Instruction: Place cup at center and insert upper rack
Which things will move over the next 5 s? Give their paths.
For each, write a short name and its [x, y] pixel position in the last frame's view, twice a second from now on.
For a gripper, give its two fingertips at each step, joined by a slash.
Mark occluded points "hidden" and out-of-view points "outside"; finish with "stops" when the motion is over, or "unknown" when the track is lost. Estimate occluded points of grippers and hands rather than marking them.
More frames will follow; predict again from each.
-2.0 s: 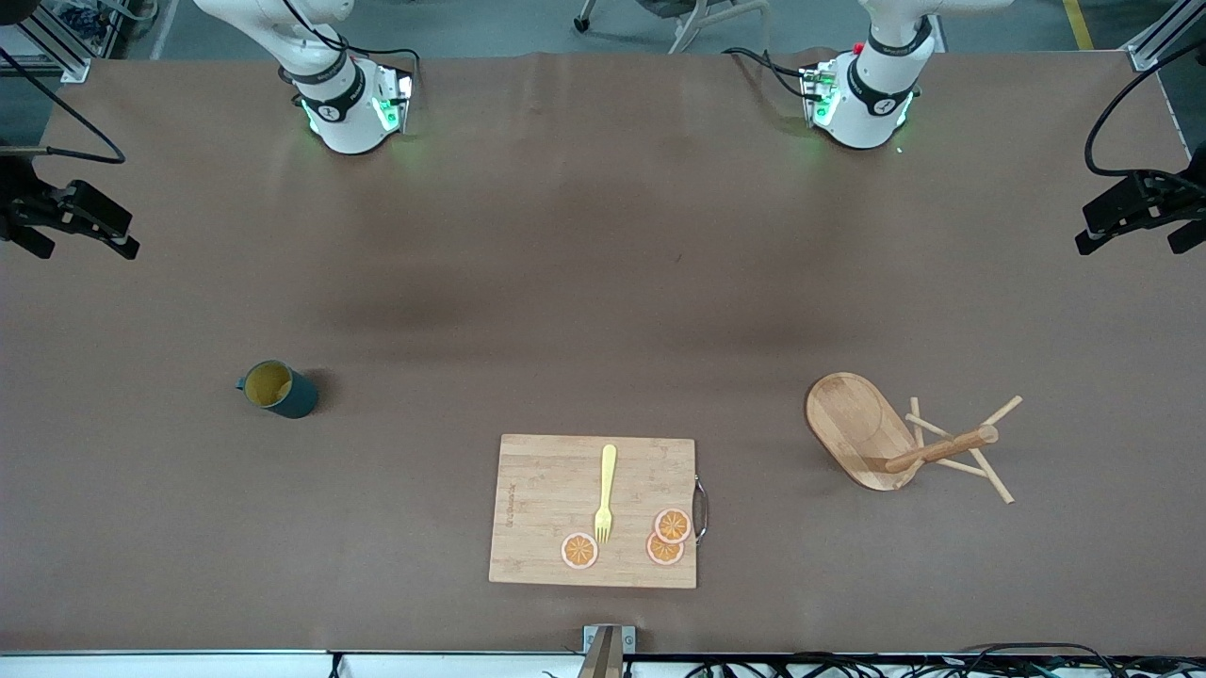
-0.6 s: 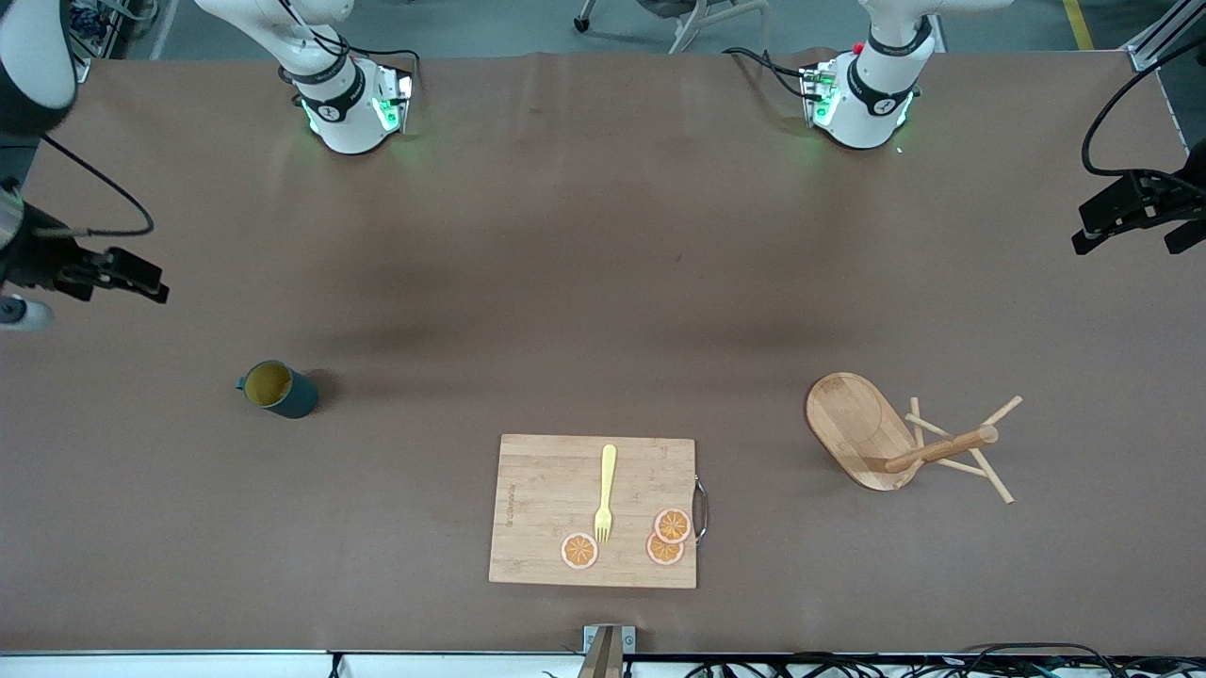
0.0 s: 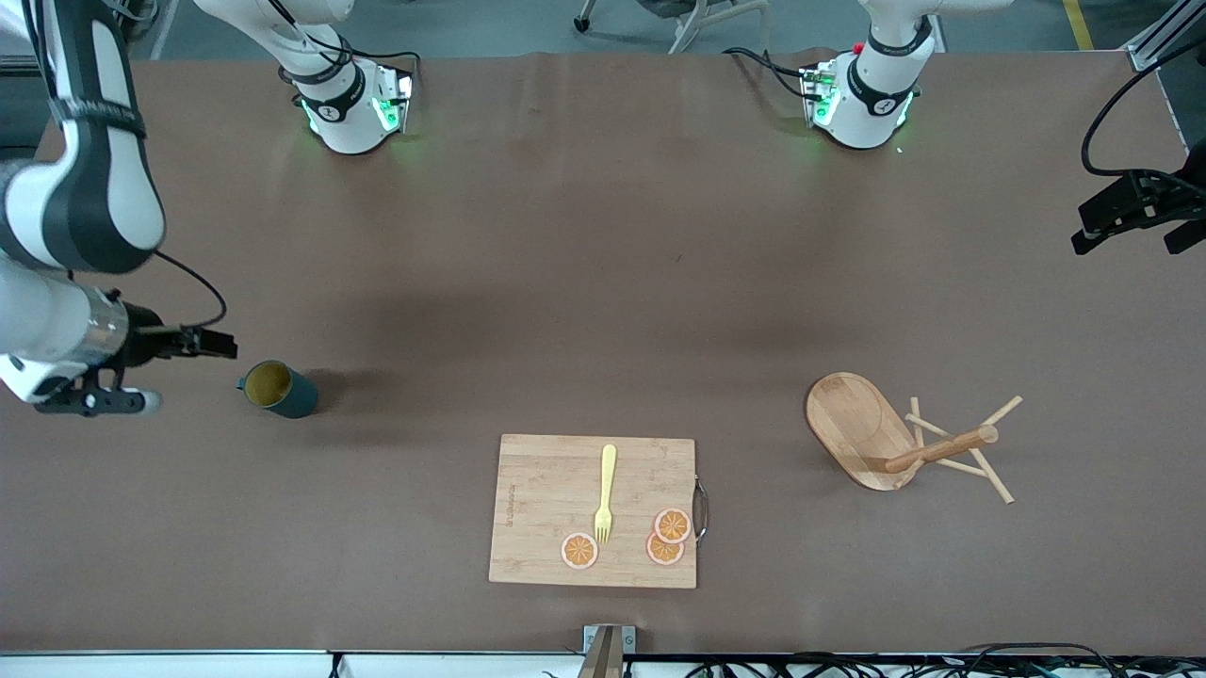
teal mug: [279, 390] [279, 390] [279, 390] [279, 390] [279, 390] [281, 392] [289, 395] [412, 387] [505, 366] [578, 339] [648, 313]
robot's right gripper: [172, 351]/[232, 351] [228, 378]/[283, 375] [251, 383]/[299, 381] [269, 389]/[307, 387] [277, 387]/[306, 387] [289, 387]/[294, 387] [295, 390]/[297, 390] [404, 389]/[406, 389] [543, 342]/[546, 342] [633, 316]/[635, 317] [663, 305]/[665, 306]

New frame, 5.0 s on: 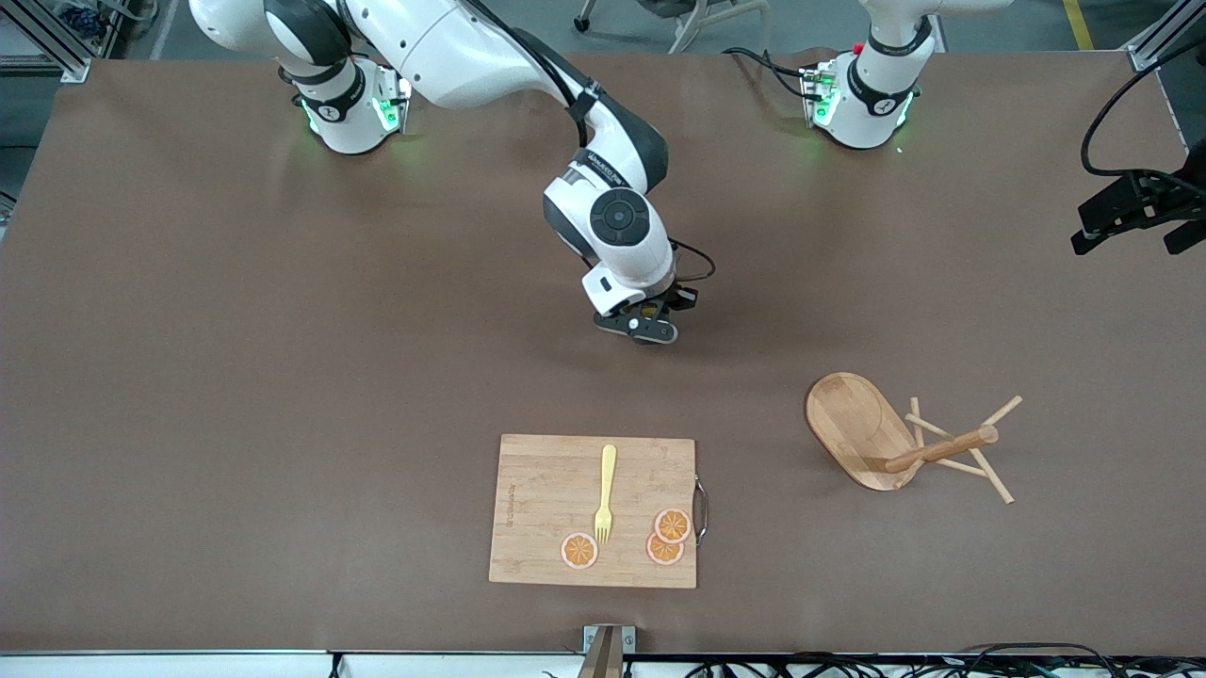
robot's left gripper: [1078, 244]/[1165, 243] [1079, 245]/[1165, 244] [1083, 254]/[1172, 254] [1034, 251]/[1122, 255] [894, 246]/[974, 246] [752, 242]/[823, 238] [651, 239]/[715, 231] [594, 239]/[650, 222] [575, 258]/[625, 238] [561, 254]/[609, 240] [574, 265]/[622, 254]
robot's right gripper: [663, 305]/[665, 306] [655, 303]/[676, 308] [643, 303]/[691, 317] [511, 329]/[569, 351] [218, 400]/[278, 418] [21, 354]/[93, 364] outside/[71, 307] [28, 293]/[110, 295] [35, 276]/[116, 278] [56, 281]/[134, 282] [58, 278]/[137, 278]

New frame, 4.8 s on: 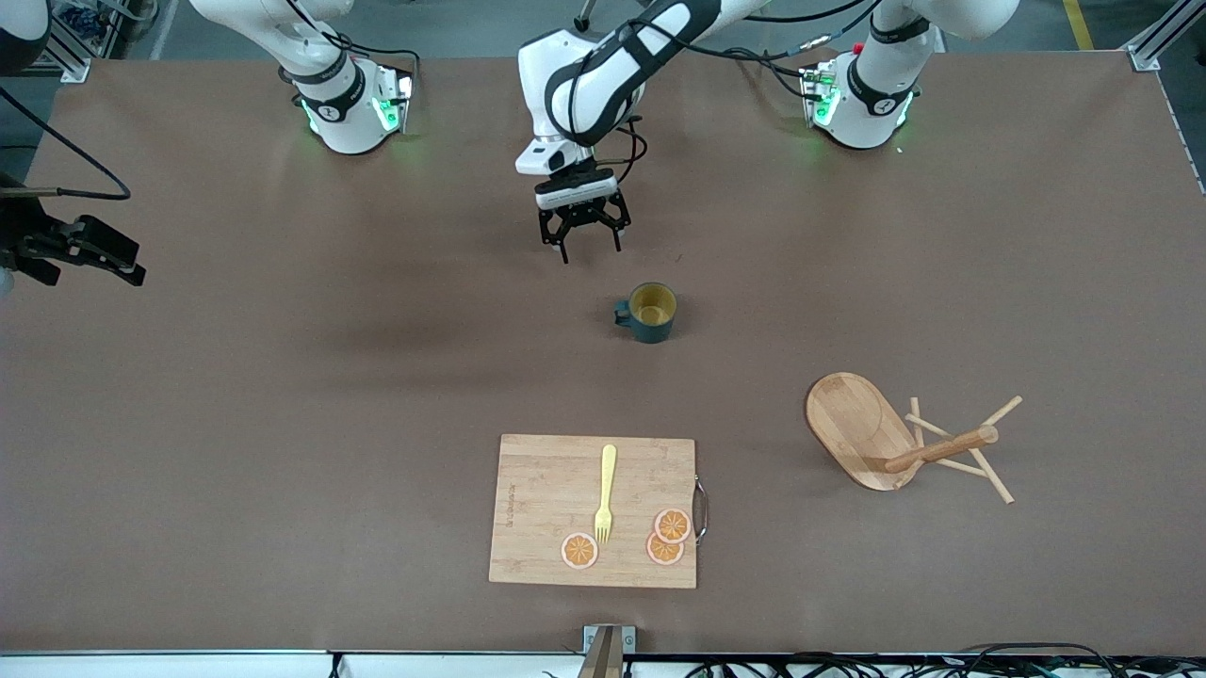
robot's left gripper: [569, 259]/[617, 248] [578, 276]/[624, 266] [574, 285]/[621, 277] [580, 300]/[626, 293] [574, 313]/[620, 305] [575, 321]/[621, 314] [576, 324]/[618, 317] [584, 328]/[614, 323] [597, 330]/[605, 329] [597, 331]/[599, 331] [592, 327]/[594, 326]

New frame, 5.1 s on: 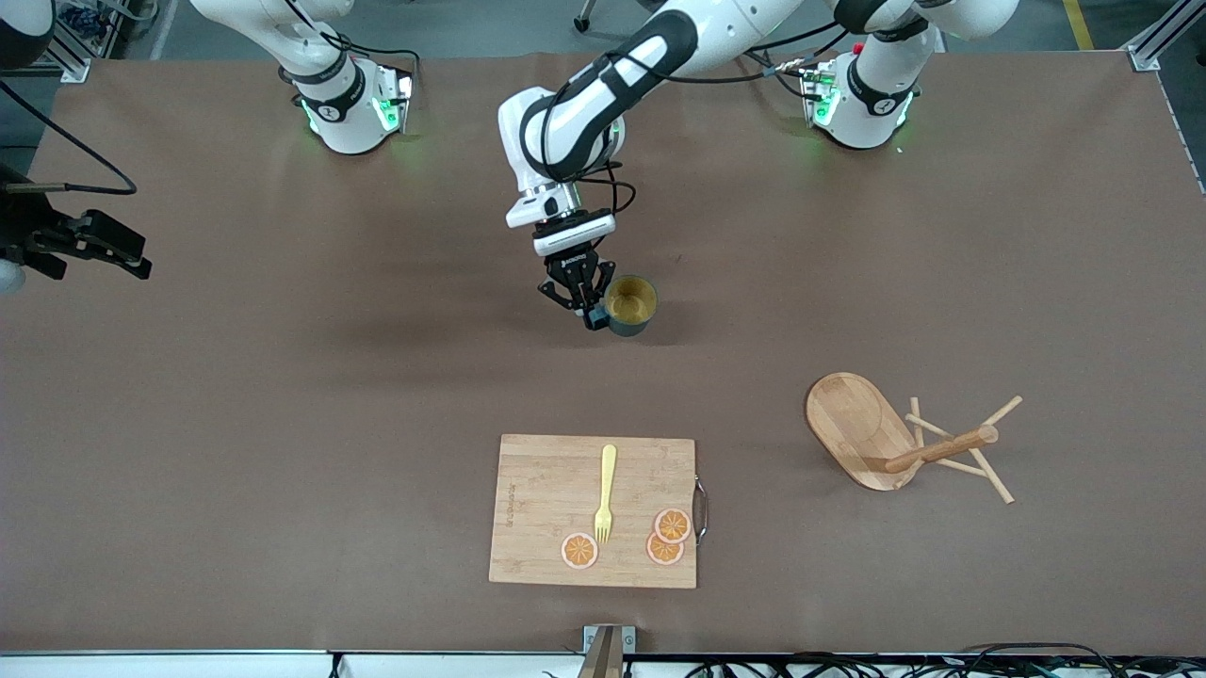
teal mug: [627, 305] [643, 289] [683, 292] [738, 321] [802, 356] [847, 380] [853, 380] [863, 382] [878, 388] [889, 397] [900, 409]
robot's left gripper: [592, 326]/[595, 325] [593, 309]/[596, 308] [627, 313]/[629, 311] [729, 359]/[729, 356] [838, 408]/[837, 404] [840, 427]/[839, 423] [842, 421]/[842, 418] [851, 420]/[850, 417] [869, 425]/[869, 422] [881, 434]/[881, 431] [896, 451]/[896, 448]

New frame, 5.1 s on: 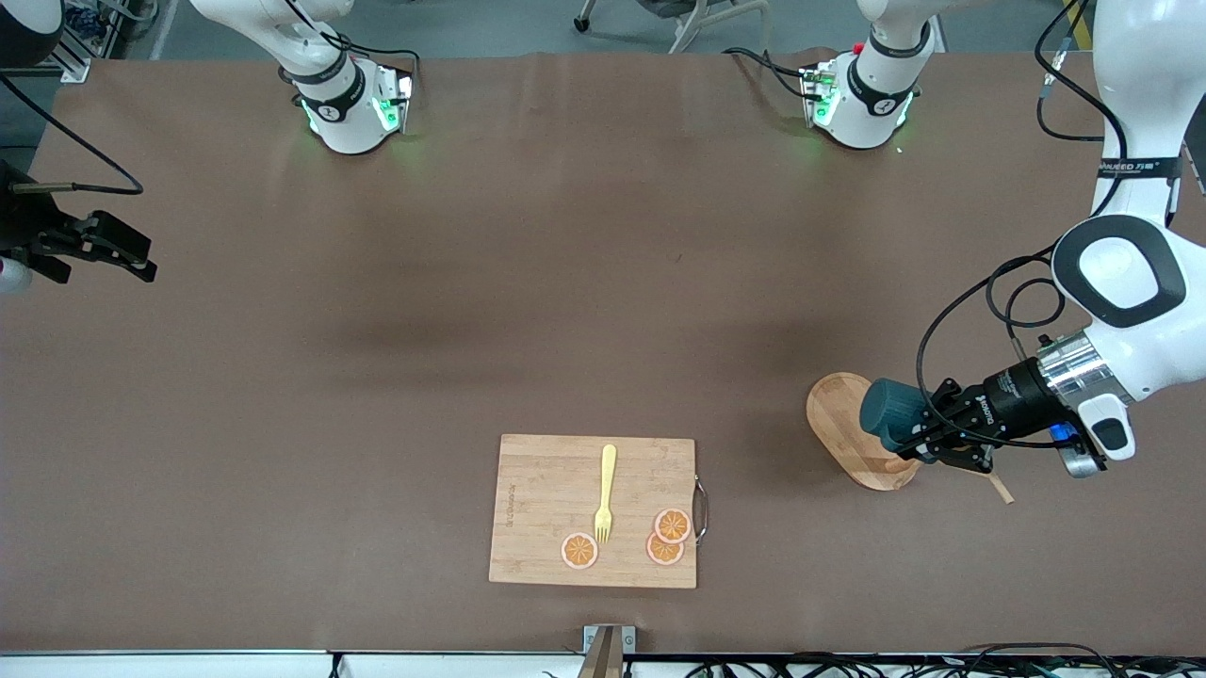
robot's left gripper: [901, 452]/[900, 449] [909, 455]/[908, 452] [913, 456]/[912, 453] [925, 460]/[923, 455] [944, 483]/[927, 437] [952, 485]/[944, 431] [960, 438]/[978, 391] [963, 361]/[1015, 332] [1003, 286]/[1072, 273] [1054, 267]/[1129, 258] [1067, 273]/[1143, 264]

